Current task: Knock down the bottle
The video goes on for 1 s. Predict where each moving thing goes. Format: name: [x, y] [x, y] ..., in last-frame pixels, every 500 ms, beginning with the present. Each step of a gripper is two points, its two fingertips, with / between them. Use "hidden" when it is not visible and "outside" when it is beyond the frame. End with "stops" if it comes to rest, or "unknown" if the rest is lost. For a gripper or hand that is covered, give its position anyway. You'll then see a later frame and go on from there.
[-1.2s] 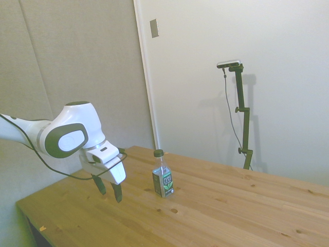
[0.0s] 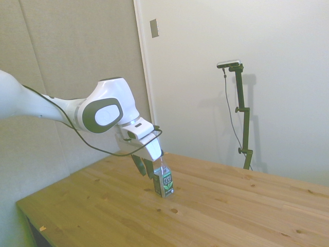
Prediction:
clear tea bottle with green label: [162, 178] [162, 178] [169, 172]
robot gripper: [144, 175]/[151, 179] [152, 168]/[154, 168] [163, 159]/[164, 160]

